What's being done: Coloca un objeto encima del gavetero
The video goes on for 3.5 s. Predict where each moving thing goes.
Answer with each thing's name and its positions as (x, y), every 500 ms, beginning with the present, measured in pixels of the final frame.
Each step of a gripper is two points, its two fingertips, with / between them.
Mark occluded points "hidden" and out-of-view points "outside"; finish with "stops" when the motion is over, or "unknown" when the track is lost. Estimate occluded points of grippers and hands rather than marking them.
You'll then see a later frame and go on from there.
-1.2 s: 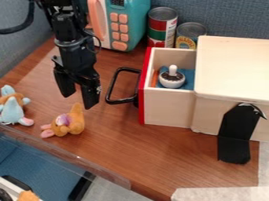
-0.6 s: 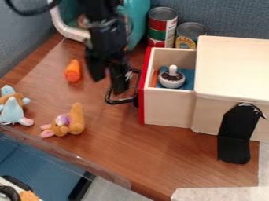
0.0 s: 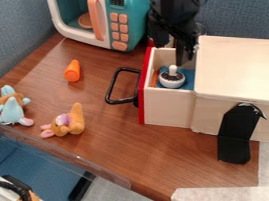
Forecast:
white toy mushroom: (172, 78) (172, 78) (171, 77) (170, 76) (171, 71) (180, 58) (217, 53) (227, 55)
black robot gripper: (161, 46)/(182, 65) (166, 53)/(185, 68) (168, 60)/(183, 71) (170, 67)/(181, 74) (171, 63)/(181, 69) (181, 48)/(190, 55) (218, 44)/(228, 50) (228, 45)/(239, 51)

